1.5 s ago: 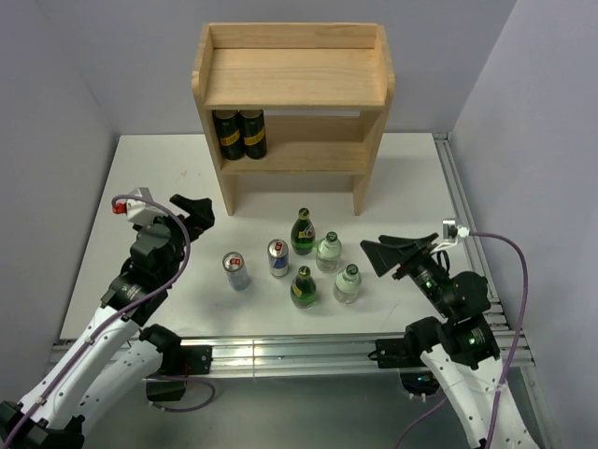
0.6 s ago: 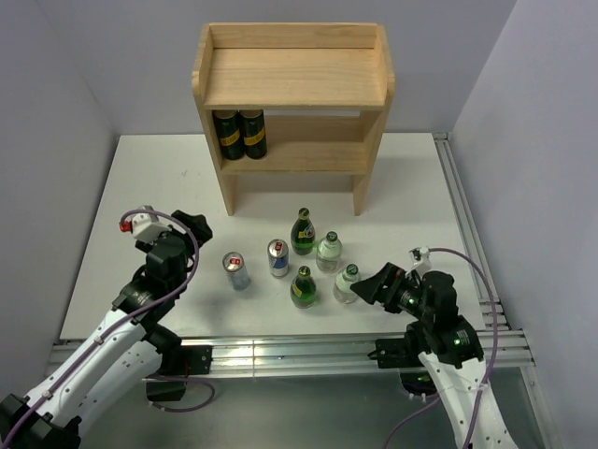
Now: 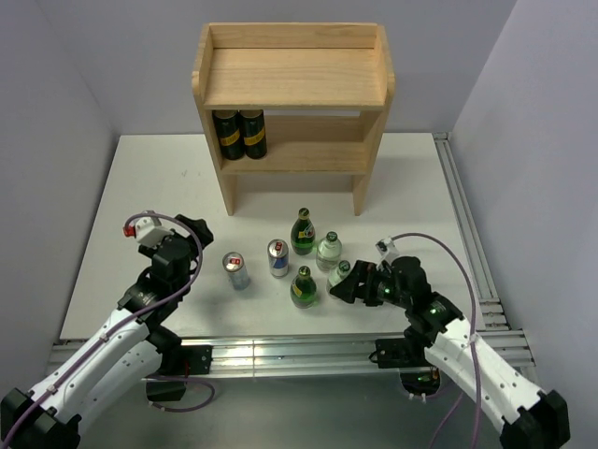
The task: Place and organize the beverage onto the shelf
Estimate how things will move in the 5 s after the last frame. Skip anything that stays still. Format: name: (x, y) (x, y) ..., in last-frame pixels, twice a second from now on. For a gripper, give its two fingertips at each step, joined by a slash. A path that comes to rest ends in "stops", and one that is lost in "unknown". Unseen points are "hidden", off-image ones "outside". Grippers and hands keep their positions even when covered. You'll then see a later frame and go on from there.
clear glass bottle: (339, 280) (340, 275) (341, 271) (343, 268) (341, 265) (340, 263) (340, 210) (375, 79) (362, 55) hidden hidden
robot's left gripper: (179, 238)/(202, 220) (181, 240)/(203, 222) (180, 243)/(201, 224) (175, 252)/(195, 231) (173, 253)/(193, 231) (173, 251)/(193, 230) (177, 250)/(198, 231) (180, 251)/(202, 232) (183, 248)/(204, 230) stops
robot's right gripper: (331, 291)/(351, 293) (331, 277)/(352, 279) (322, 282)/(350, 281) (326, 266)/(356, 268) (324, 258)/(350, 260) (316, 266)/(342, 266) (315, 210)/(345, 208) (347, 55)/(386, 61) (340, 49)/(376, 52) (356, 47)/(390, 52) (354, 49)/(386, 56)

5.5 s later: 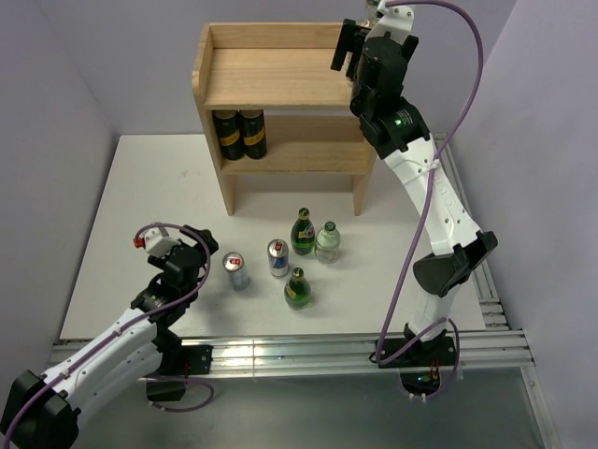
clear glass bottle: (327, 242) (327, 242) (327, 242) (327, 242) (327, 242) (327, 242) (327, 242) (327, 242) (327, 242) (328, 233) (332, 203)
robot's right gripper: (349, 42)/(388, 52) (350, 40)/(389, 50) (356, 52)/(396, 64) (351, 57)/(392, 65) (351, 68)/(392, 72) (344, 120)/(381, 123) (317, 244)/(348, 241) (311, 260)/(340, 259) (309, 250)/(338, 252) (315, 238)/(344, 242) (316, 231)/(340, 235)

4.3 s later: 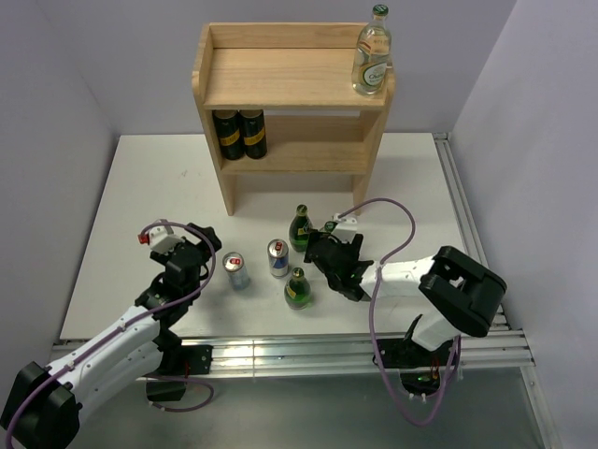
clear glass bottle: (327, 242) (331, 212) (334, 182) (338, 145) hidden hidden hidden (336, 57) (331, 53) stops
robot's right gripper: (312, 244)/(342, 247) (318, 233)/(342, 237) (319, 232)/(344, 234) (306, 132)/(338, 136) (315, 72)/(351, 77) (325, 63)/(358, 67) (321, 60)/(354, 64) (315, 53)/(354, 60) (314, 54)/(351, 62) (312, 61)/(349, 67) (312, 77)/(352, 84)

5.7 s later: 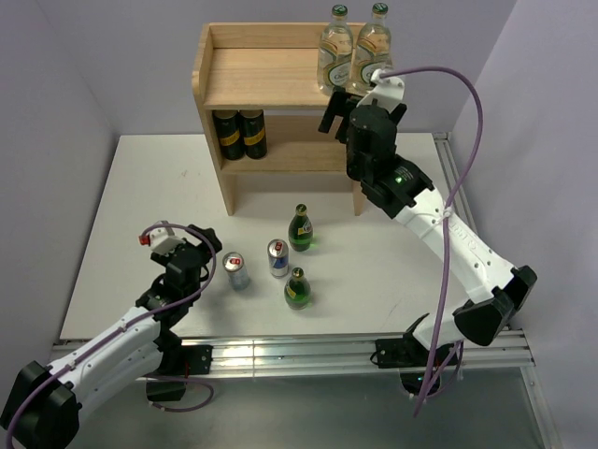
silver and blue can: (236, 271) (236, 271) (236, 271) (236, 271) hidden hidden (227, 172) (207, 127) hidden hidden hidden
robot's left gripper: (187, 246)/(210, 229) (199, 233)/(225, 219) (215, 245)/(244, 238) (223, 272)/(254, 265) (220, 278)/(251, 268) (237, 264)/(255, 259) (248, 223)/(269, 218) (202, 104)/(230, 98) (213, 67)/(237, 65) (215, 57)/(239, 55) (214, 56)/(251, 54)
robot's right gripper: (333, 106)/(371, 116) (333, 186)/(369, 190) (330, 260)/(359, 256) (336, 263)/(364, 260) (335, 269)/(363, 266) stops

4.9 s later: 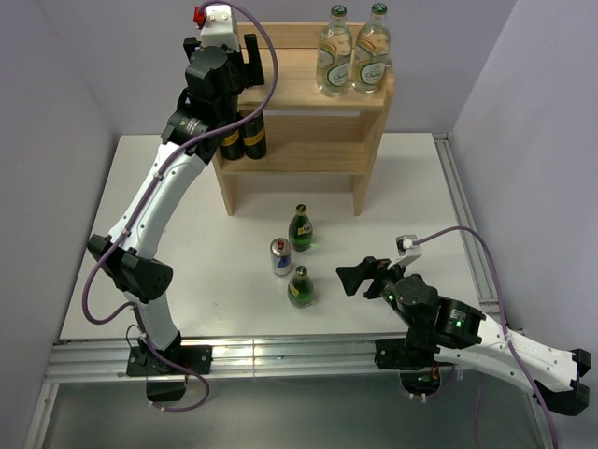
green glass bottle: (300, 287) (300, 287) (300, 287) (300, 287) (300, 287) (303, 287) (312, 288) stops
robot's left gripper: (214, 56)/(251, 54) (214, 58)/(255, 56) (170, 53)/(217, 45) (211, 189)/(249, 190) (247, 253)/(278, 258) (262, 267)/(290, 273) (274, 253)/(302, 258) (281, 247)/(298, 250) (274, 183)/(296, 185) (238, 83)/(264, 82) (242, 74)/(266, 72)

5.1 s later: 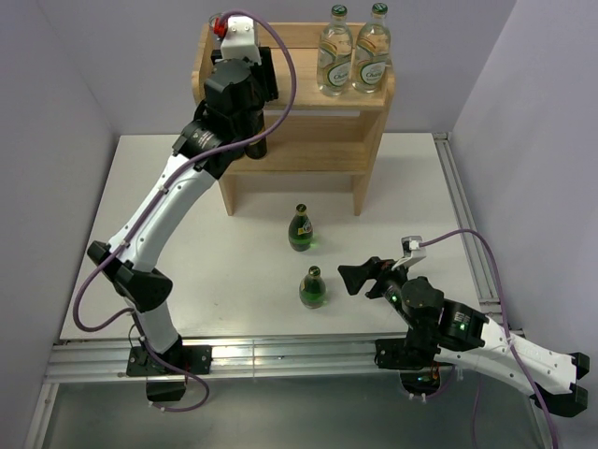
silver and blue can: hidden hidden (263, 60) (264, 58) (260, 45) stops
robot's left gripper: (244, 69)/(269, 67) (248, 57)/(272, 55) (240, 61)/(278, 59) (243, 64)/(279, 62) (243, 65)/(276, 64) (242, 64)/(276, 62) (243, 72)/(278, 70) (243, 106)/(279, 103) (232, 213)/(263, 214) (220, 225)/(249, 224) (219, 233)/(247, 231)
robot's right gripper: (339, 267)/(364, 265) (339, 267)/(364, 265) (339, 267)/(364, 265) (339, 267)/(364, 264) (339, 267)/(364, 264) (339, 267)/(364, 265) (339, 267)/(364, 265) (339, 266)/(365, 264) (340, 271)/(363, 267) (314, 296)/(337, 289) (306, 301)/(333, 295)

